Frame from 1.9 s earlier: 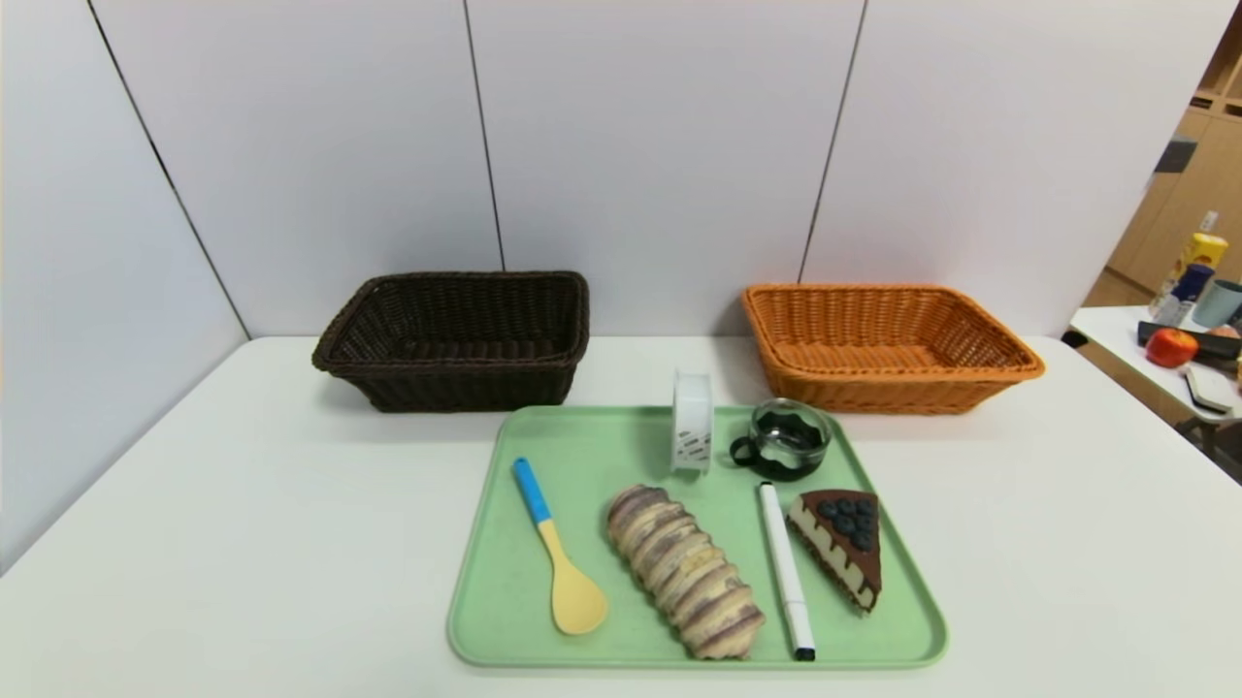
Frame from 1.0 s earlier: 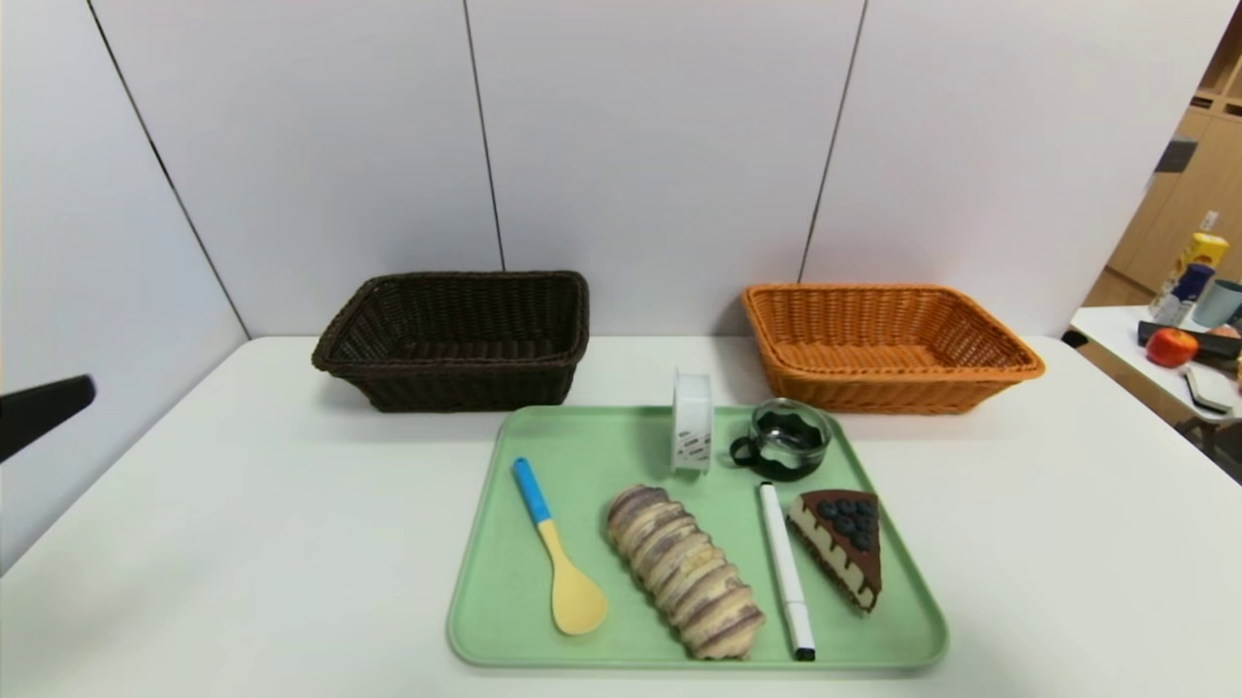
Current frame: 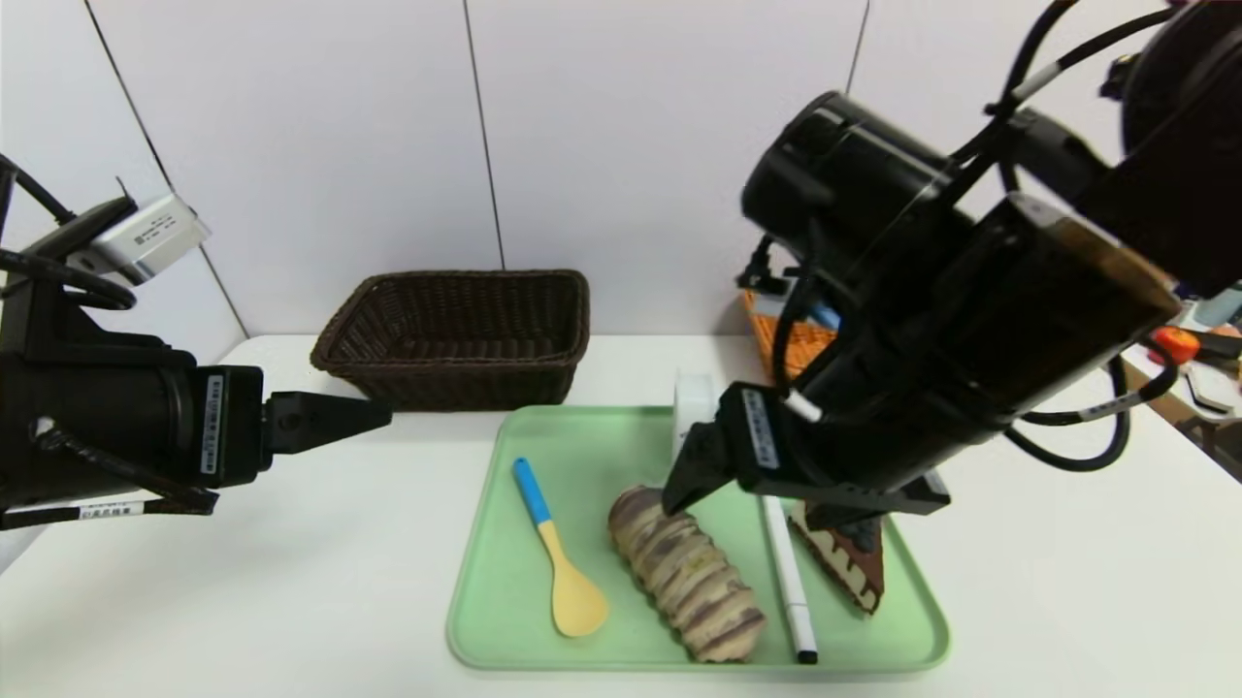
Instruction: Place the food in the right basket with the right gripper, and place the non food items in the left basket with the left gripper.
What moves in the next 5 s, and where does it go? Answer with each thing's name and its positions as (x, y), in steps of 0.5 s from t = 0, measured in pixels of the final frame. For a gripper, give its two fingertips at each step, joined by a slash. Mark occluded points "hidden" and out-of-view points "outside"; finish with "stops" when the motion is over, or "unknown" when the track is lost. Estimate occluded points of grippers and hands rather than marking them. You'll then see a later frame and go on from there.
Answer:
striped bread roll: (685, 572) (685, 572) (686, 572) (691, 574) (696, 530) (699, 360) (730, 211) (897, 219) (910, 277) (877, 292) (902, 345)
robot's left gripper: (269, 415)/(375, 413) (237, 457)/(345, 461) (218, 464)/(326, 469) (214, 469)/(322, 474) (211, 473)/(319, 478) (208, 476)/(317, 482) (203, 493)/(311, 502) (221, 473)/(327, 481) (226, 480)/(332, 488) stops
robot's right gripper: (684, 505)/(819, 517) (627, 546)/(749, 536) (629, 560)/(741, 547) (662, 562)/(723, 556) (679, 559)/(689, 558) (608, 503)/(620, 503) (729, 178)/(737, 184) (908, 211)/(914, 217) (918, 265)/(924, 270) (892, 261)/(920, 287) (886, 272)/(931, 318)

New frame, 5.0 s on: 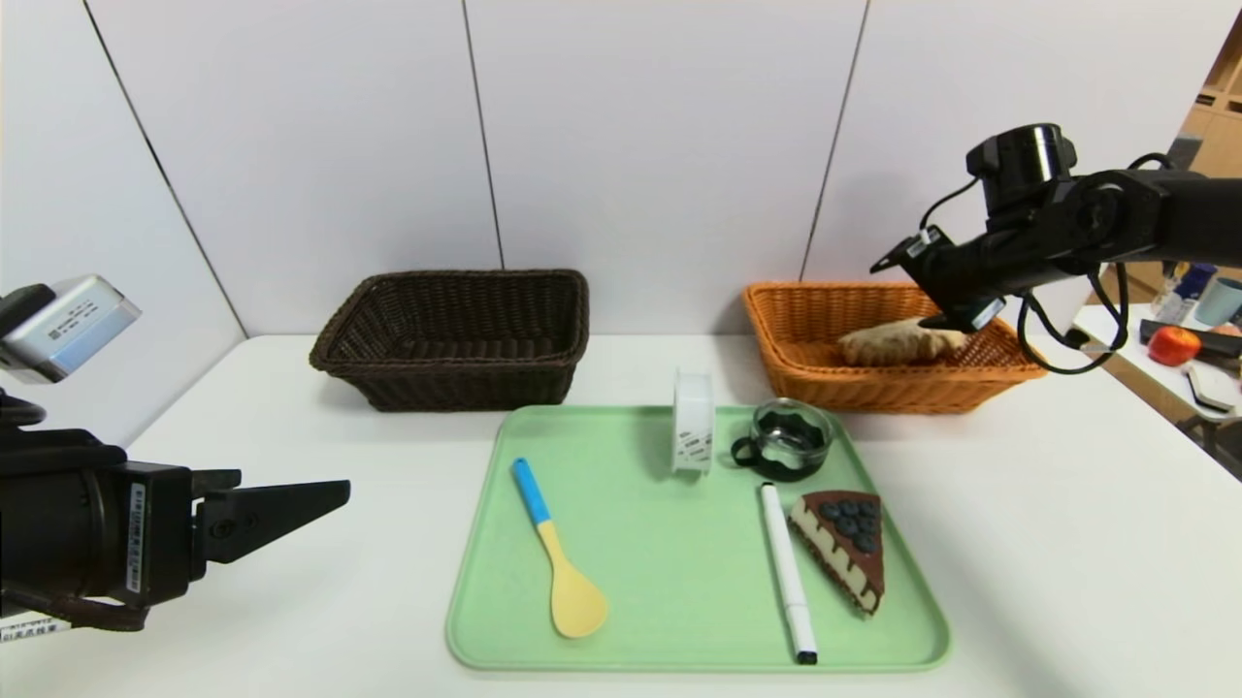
chocolate cake slice: (840, 541) (840, 541) (840, 541) (840, 541) (840, 541) (840, 541) (845, 542) (855, 544) (887, 535) (864, 368) (825, 267)
robot's right gripper: (886, 272)/(931, 318) (878, 201)/(929, 266) (830, 346)/(930, 374) (853, 500)/(971, 511) (833, 531)/(948, 534) (821, 544)/(934, 541) (826, 549)/(898, 547) (845, 552)/(878, 551) (882, 553)/(918, 554) (860, 359)/(890, 364) (827, 258)/(850, 266)

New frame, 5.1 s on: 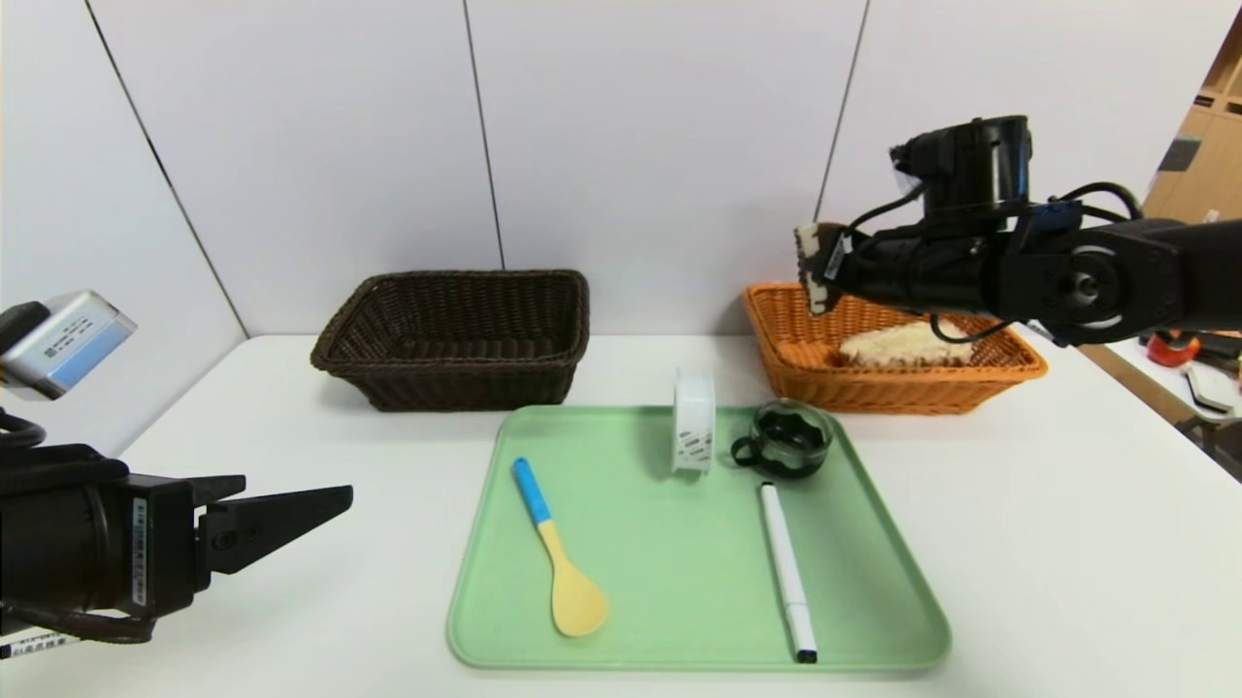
chocolate cake slice: (821, 268) (815, 310) (809, 341) stops
robot's left gripper: (228, 491)/(332, 499) (231, 495)/(335, 503) (233, 502)/(337, 511) (233, 493)/(337, 501) (236, 482)/(334, 459) (246, 444)/(343, 427) (238, 458)/(365, 431) (394, 460)/(525, 423) (472, 498)/(596, 467) (477, 523)/(595, 493) (493, 533)/(601, 501)
robot's right gripper: (824, 264)/(847, 271) (816, 305)/(837, 311) (799, 304)/(852, 319) (814, 266)/(884, 287) (847, 302)/(945, 317) (874, 424)/(998, 442) (918, 509)/(1054, 512) (958, 526)/(1098, 532) (984, 452)/(1114, 460) (973, 411)/(1092, 414) (977, 436)/(1097, 440)

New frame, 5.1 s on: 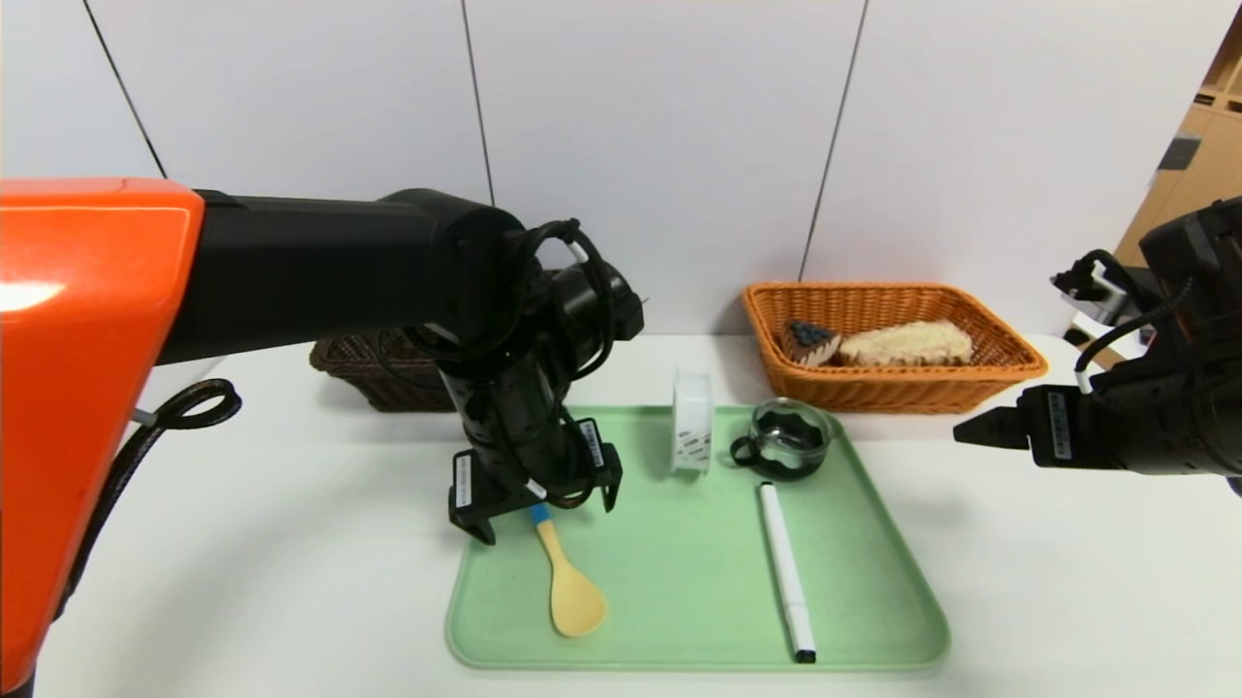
yellow spoon with blue handle: (559, 556) (559, 556) (559, 556) (559, 556) (570, 543) (597, 509) (624, 475) (589, 305) (502, 257) (442, 312) (442, 351)
robot's left gripper: (494, 533)/(601, 501) (501, 539)/(601, 509) (503, 539)/(600, 511) (504, 541)/(601, 518) (529, 536)/(580, 525) (554, 532)/(561, 531) (597, 473)/(604, 470) (581, 239)/(587, 233) (447, 215)/(452, 210) (416, 288)/(420, 283) (403, 313)/(430, 290)
robot's right gripper: (977, 439)/(1097, 442) (981, 457)/(1101, 461) (966, 450)/(1081, 453) (964, 457)/(1079, 460) (964, 464)/(1078, 467) (963, 471)/(1076, 474) (965, 479)/(1078, 482) (969, 490)/(1083, 493) (975, 503)/(1091, 505) (991, 511)/(1109, 512) (998, 518)/(1118, 519)

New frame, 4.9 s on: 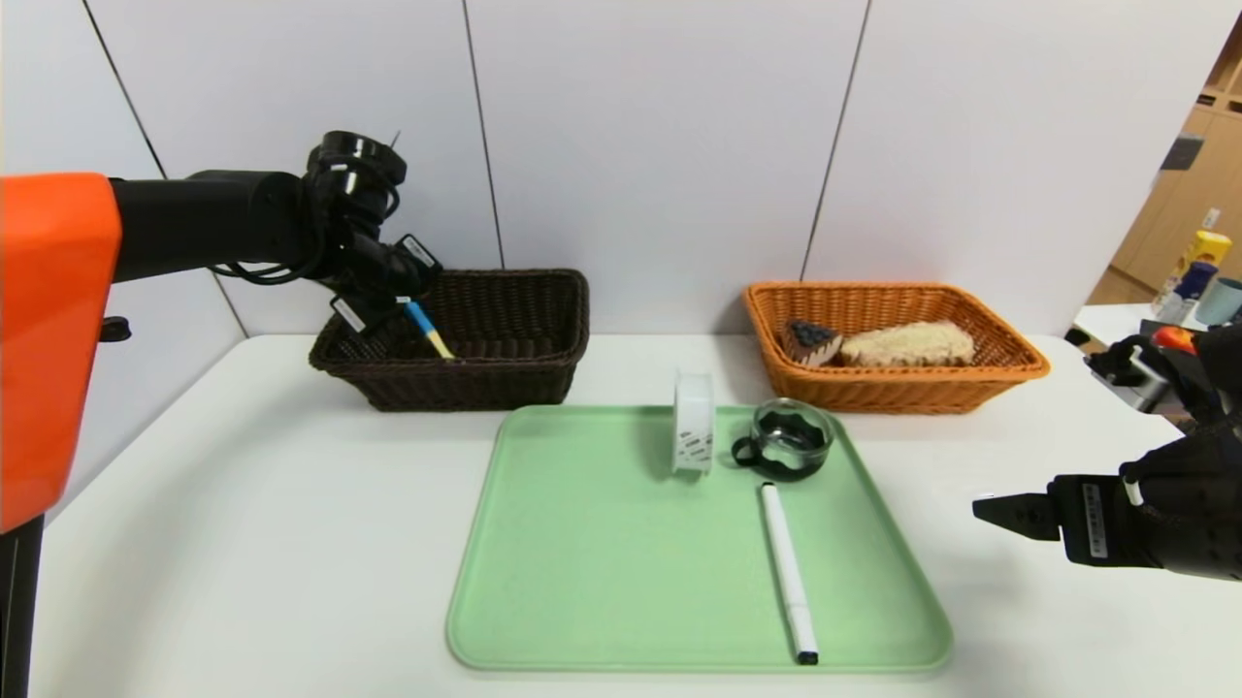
white tape spool: (693, 421) (693, 421) (693, 421) (693, 421) (693, 421) (693, 421) (693, 421) (691, 421) (688, 421) (682, 415) (611, 334)
robot's left gripper: (409, 309)/(426, 294) (389, 291)/(436, 252) (470, 270)/(554, 226) (574, 349)/(692, 327) (625, 373)/(736, 382) (655, 383)/(755, 393) (652, 392)/(748, 405) (651, 397)/(742, 411) (663, 404)/(720, 413) (680, 404)/(709, 408) (679, 343)/(713, 344)
robot's right gripper: (997, 516)/(1117, 517) (1001, 521)/(1121, 522) (1001, 520)/(1121, 521) (1000, 518)/(1119, 522) (986, 504)/(1101, 511) (977, 525)/(1091, 530) (977, 543)/(1091, 546) (977, 552)/(1091, 555) (977, 557)/(1091, 560) (977, 561)/(1091, 563) (970, 556)/(1082, 558)

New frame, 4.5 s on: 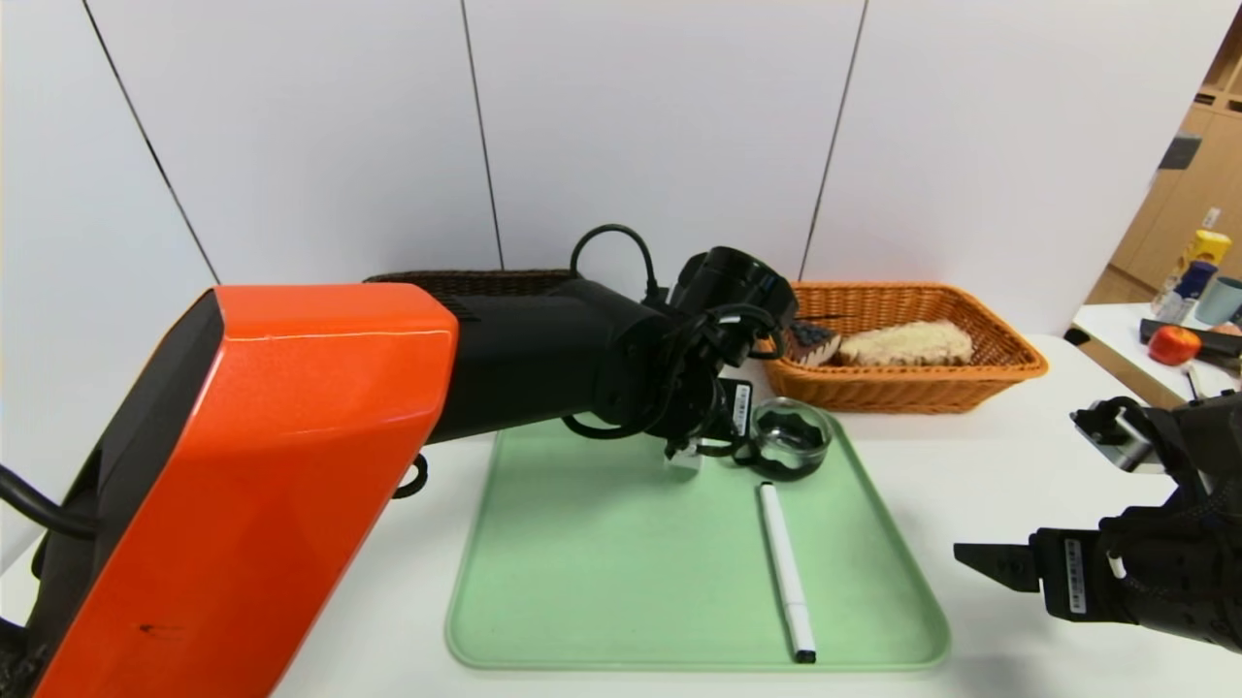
yellow spoon with blue handle: hidden hidden (446, 363) (446, 363) (446, 363) (446, 363) (446, 363) (454, 355) (473, 345) hidden hidden
white tape spool: (687, 421) (616, 339) (545, 258) (493, 244) (454, 276) (444, 303) (448, 313) (466, 325) (475, 335) (460, 341) (460, 341)
robot's left gripper: (679, 405)/(708, 409) (682, 353)/(715, 354) (561, 219)/(594, 212) (436, 220)/(467, 211) (421, 265)/(448, 256) (430, 293)/(455, 284) (433, 299)/(458, 291) (428, 306)/(463, 293) (413, 294)/(473, 272) (452, 225)/(538, 195) (562, 202)/(679, 170)

